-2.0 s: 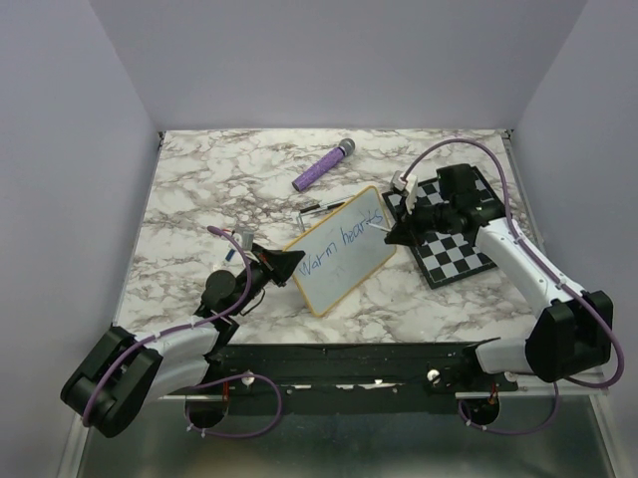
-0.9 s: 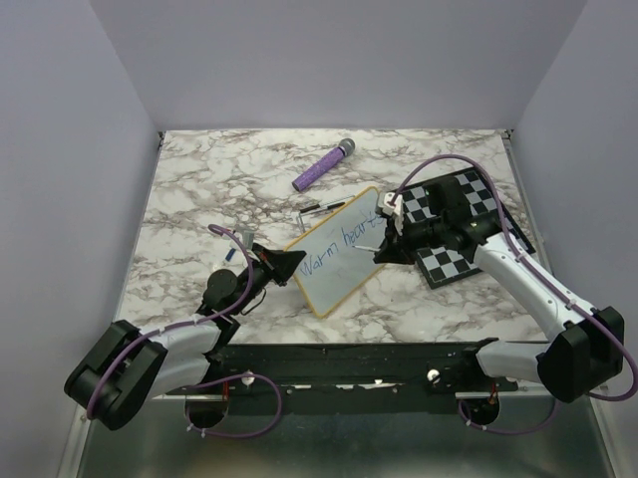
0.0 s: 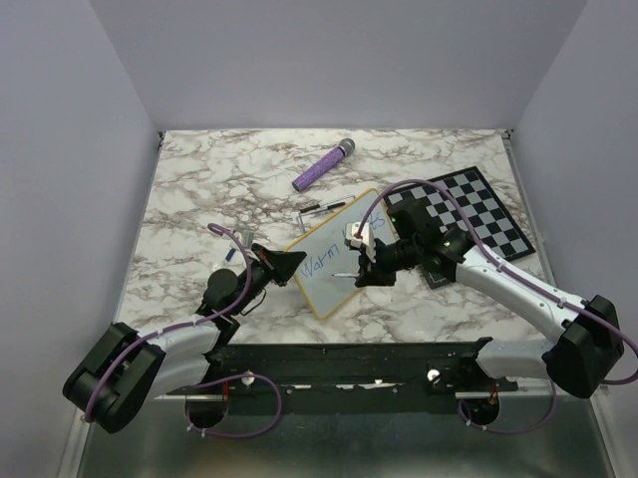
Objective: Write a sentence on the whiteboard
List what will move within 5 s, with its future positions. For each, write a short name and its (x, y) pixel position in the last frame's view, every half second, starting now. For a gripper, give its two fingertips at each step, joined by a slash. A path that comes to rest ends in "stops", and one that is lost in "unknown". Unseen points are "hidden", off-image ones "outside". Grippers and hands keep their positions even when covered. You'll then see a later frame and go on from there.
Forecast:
white marker pen: (353, 276) (351, 277) (353, 276) (354, 275) (359, 265) (373, 241) (359, 261) (351, 276) (348, 285) stops
robot's right gripper: (356, 282)/(356, 280) (355, 283)/(355, 281) (356, 282)/(356, 280) (357, 281)/(357, 279) (359, 278)/(359, 276) (372, 246)/(373, 244) (362, 267)/(362, 265) (353, 285)/(352, 283) (352, 291)/(351, 288) stops

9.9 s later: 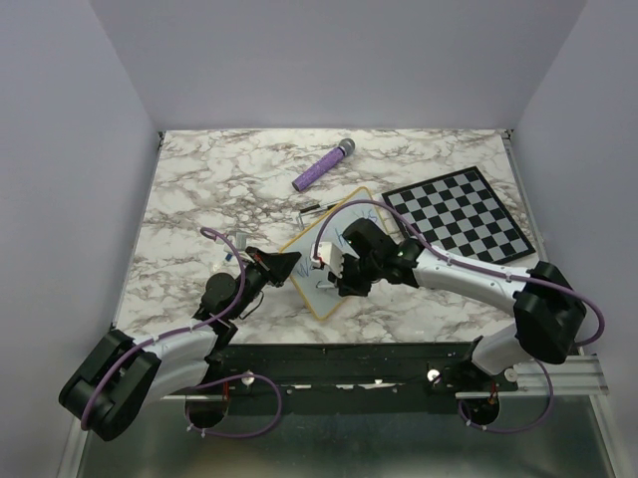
white marker pen: (337, 287) (339, 292) (344, 287) (346, 279) (347, 278) (350, 275) (351, 275) (352, 277) (349, 279) (348, 277) (352, 267)
robot's right gripper: (340, 292)/(340, 289) (343, 298)/(343, 296) (348, 289)/(349, 287) (349, 284)/(350, 282) (350, 283)/(351, 281) (353, 279)/(354, 277) (354, 279)/(355, 277) (355, 285)/(356, 283) (352, 286)/(352, 284) (350, 284)/(351, 282) (355, 271)/(356, 269)

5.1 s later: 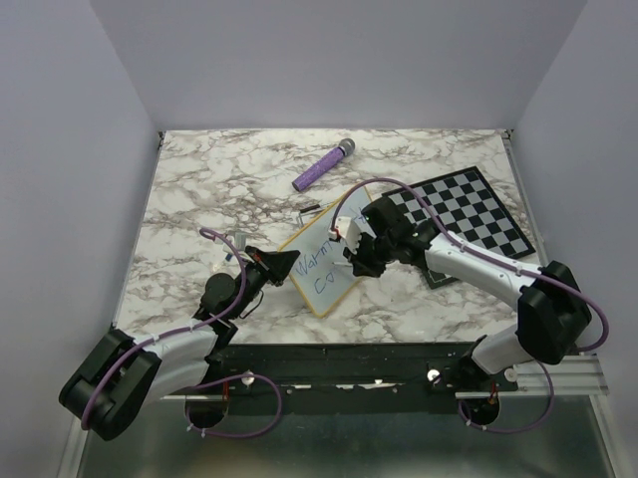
white marker pen: (353, 265) (354, 270) (357, 276) (357, 272) (357, 265) (360, 265) (361, 263) (363, 260) stops
robot's right gripper: (355, 271)/(356, 269) (357, 276)/(357, 274) (360, 284)/(360, 282) (358, 280)/(358, 278) (359, 271)/(360, 269) (361, 271)/(362, 269) (366, 282)/(367, 280) (367, 267)/(367, 265) stops

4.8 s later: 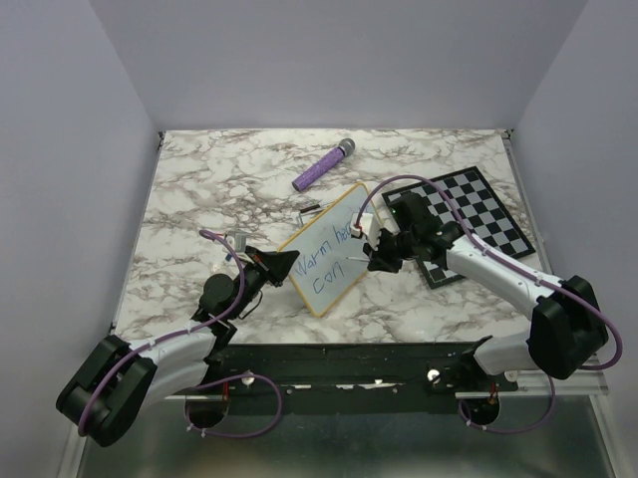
robot's right gripper: (370, 265)/(370, 263) (369, 264)/(369, 262) (367, 268)/(368, 266) (365, 269)/(365, 267) (364, 270)/(365, 268) (367, 274)/(367, 272) (369, 278)/(369, 276) (364, 267)/(365, 265) (364, 269)/(365, 267) (365, 267)/(366, 265) (368, 265)/(369, 263)

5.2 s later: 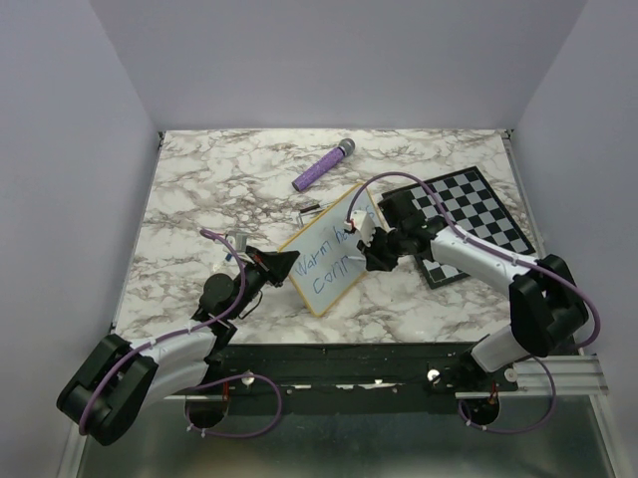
white marker pen: (368, 260) (373, 266) (371, 256) (372, 259) (376, 254) (375, 252) (372, 253) (373, 257) (377, 256) (379, 250) (378, 245)
robot's right gripper: (369, 266)/(370, 264) (373, 273)/(373, 271) (371, 262)/(372, 261) (372, 266)/(373, 264) (376, 261)/(377, 259) (376, 259)/(377, 258) (372, 259)/(373, 258) (372, 266)/(373, 264) (377, 266)/(378, 264) (377, 250)/(378, 248) (378, 253)/(379, 251)

